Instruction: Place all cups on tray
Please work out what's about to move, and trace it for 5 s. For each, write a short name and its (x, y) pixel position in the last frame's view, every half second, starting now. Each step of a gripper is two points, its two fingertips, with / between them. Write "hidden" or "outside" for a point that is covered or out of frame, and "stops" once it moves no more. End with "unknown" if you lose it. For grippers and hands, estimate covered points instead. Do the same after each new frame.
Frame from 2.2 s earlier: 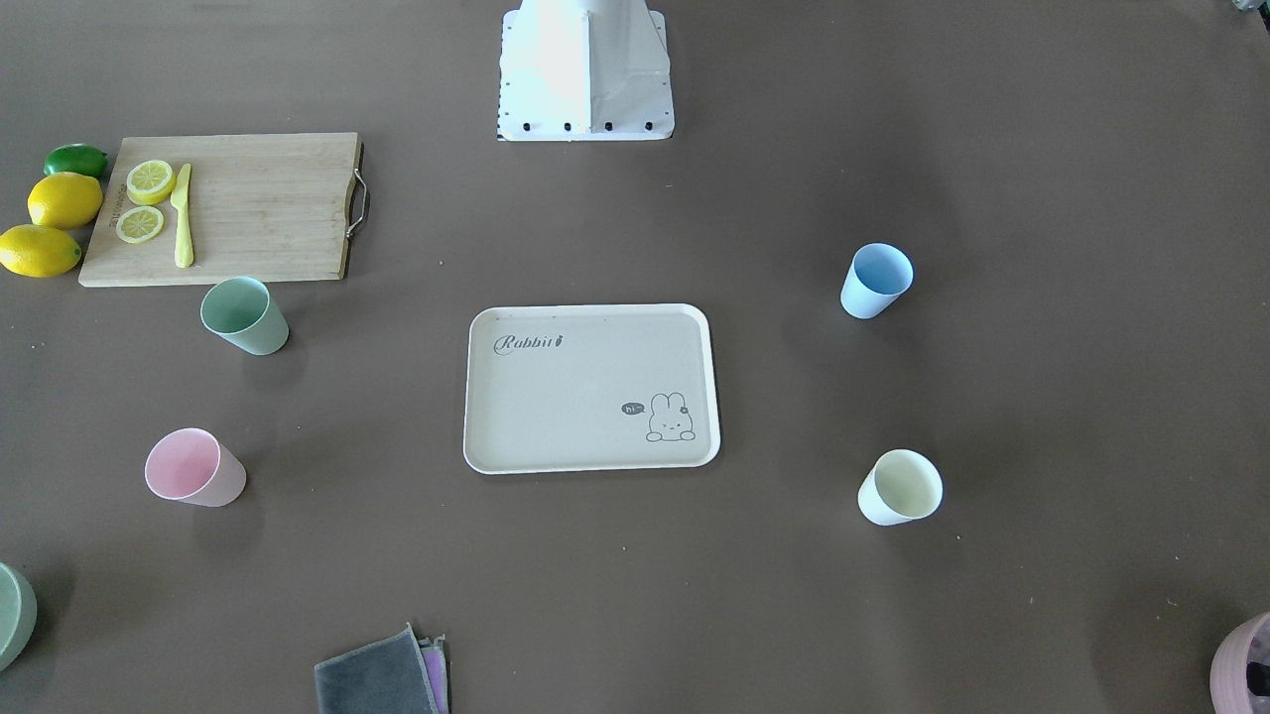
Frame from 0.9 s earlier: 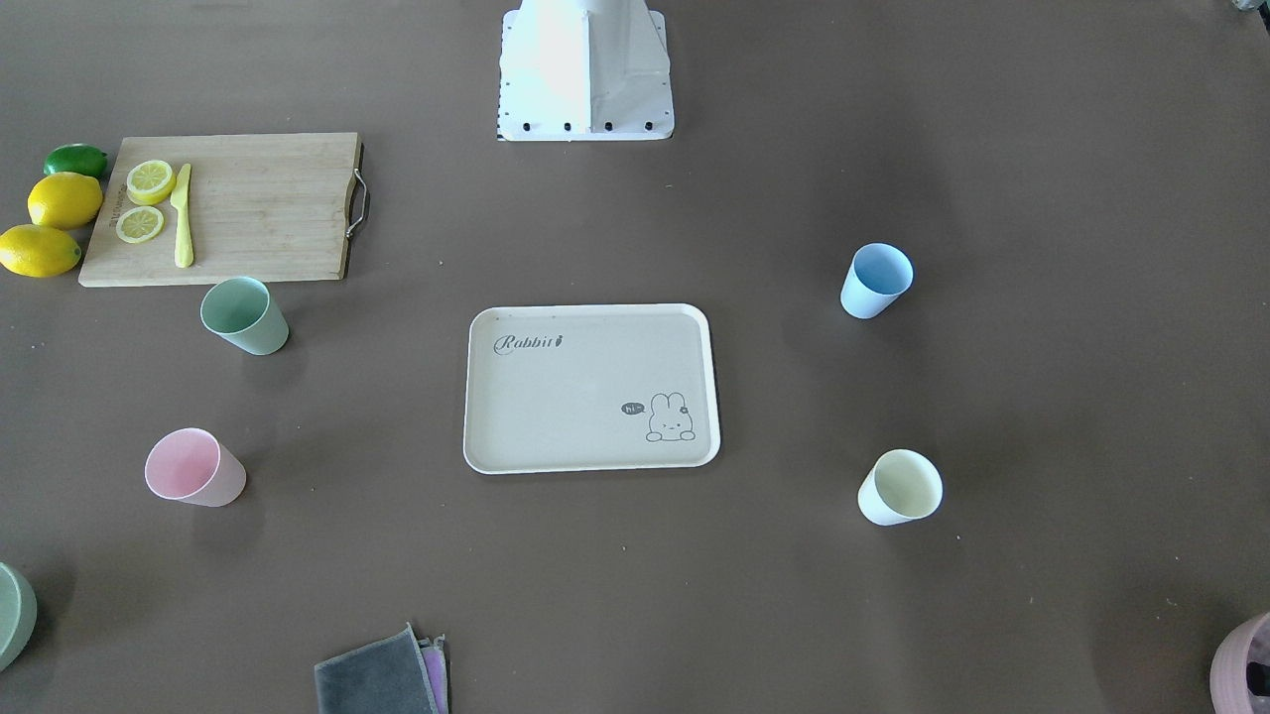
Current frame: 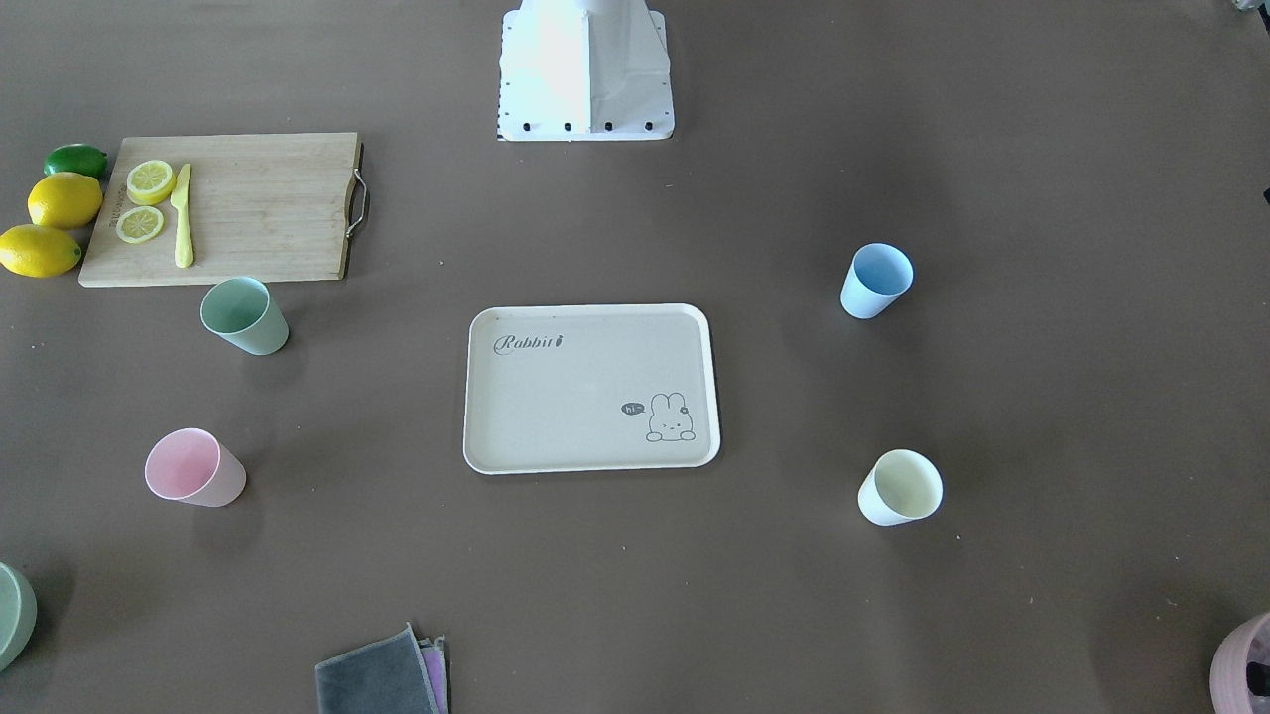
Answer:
green cup: (244, 315) (244, 315) (244, 315) (244, 315) (248, 313) (267, 310) (356, 315) (445, 319) (523, 325) (532, 336) (536, 340)
blue cup: (875, 280) (875, 280) (875, 280) (875, 280) (875, 280) (875, 280) (875, 280) (875, 280) (875, 280) (875, 280) (847, 275)
robot's left gripper: outside/(1268, 203) outside/(1256, 202) outside/(1257, 203) outside/(1258, 205) outside/(1246, 213) (1215, 243)/(1148, 236) (1062, 244)/(998, 242) (963, 270)/(907, 270) (939, 280)/(889, 280) (924, 280)/(881, 280) (879, 267)/(878, 267)
robot's right gripper: outside (21, 232)/outside (167, 262)/(104, 266) (226, 307)/(167, 307) (248, 313)/(195, 313) (241, 309)/(235, 310) (363, 311)/(360, 311) (470, 319)/(468, 319) (501, 324)/(498, 324) (525, 326)/(498, 324) (487, 323)/(416, 315)

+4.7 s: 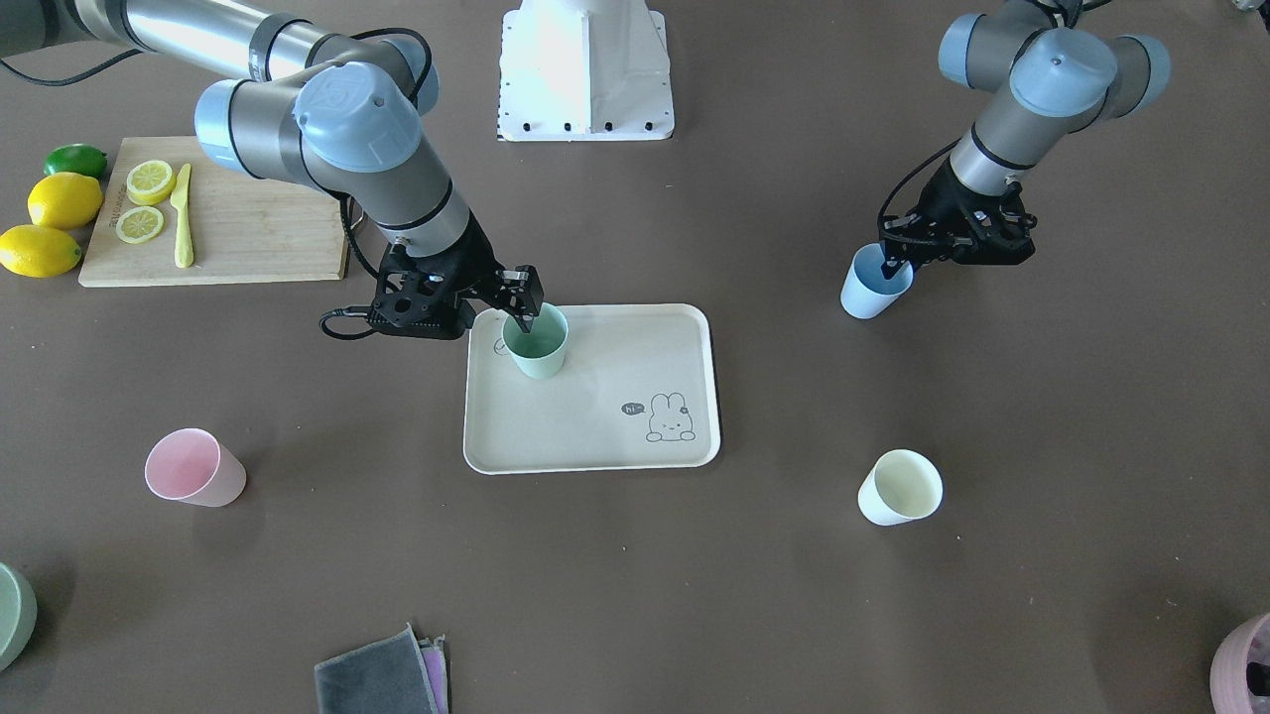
blue cup: (875, 280) (820, 271) (737, 294) (691, 315) (655, 332) stops
pink cup: (194, 468) (194, 468) (194, 468) (194, 468) (194, 468) (194, 468) (282, 453) (386, 435) (471, 420) (552, 407) (548, 407)
robot's left gripper: (904, 277)/(880, 276) (857, 261)/(855, 261) (766, 294)/(764, 294) (696, 318)/(694, 318) (673, 318)/(670, 318) (712, 316)/(648, 314) (836, 342)/(759, 337) (974, 406)/(894, 400) (1005, 468)/(928, 462) (998, 487)/(923, 481) (971, 483)/(906, 478)
robot's right gripper: (525, 327)/(475, 323) (408, 327)/(334, 320) (238, 360)/(159, 355) (140, 424)/(58, 415) (172, 460)/(94, 451) (206, 452)/(146, 444) (212, 452)/(208, 451) (365, 434)/(362, 433) (508, 377)/(505, 376) (539, 387)/(520, 384) (547, 401)/(481, 391)

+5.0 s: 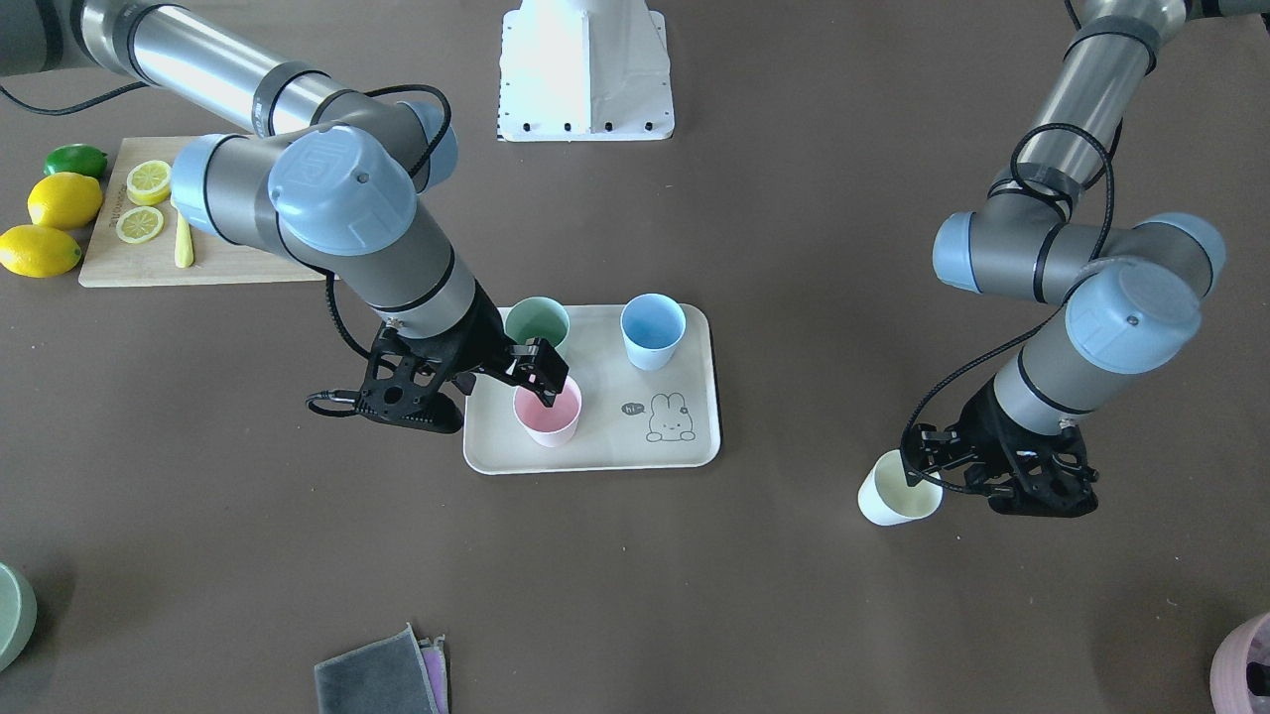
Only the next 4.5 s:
cream cup: (899, 488) (834, 475) (768, 461) (690, 427) (649, 408) stops
robot's left gripper: (970, 483)/(906, 478) (920, 483)/(915, 483) (791, 456)/(788, 456) (681, 407)/(679, 407) (719, 375)/(679, 375) (941, 315)/(852, 307) (1206, 281)/(1108, 264) outside/(1260, 218) stops
robot's right gripper: (546, 401)/(478, 391) (481, 412)/(404, 400) (360, 410)/(280, 402) (269, 424)/(186, 420) (226, 424)/(141, 418) (114, 409)/(24, 405) outside outside outside outside

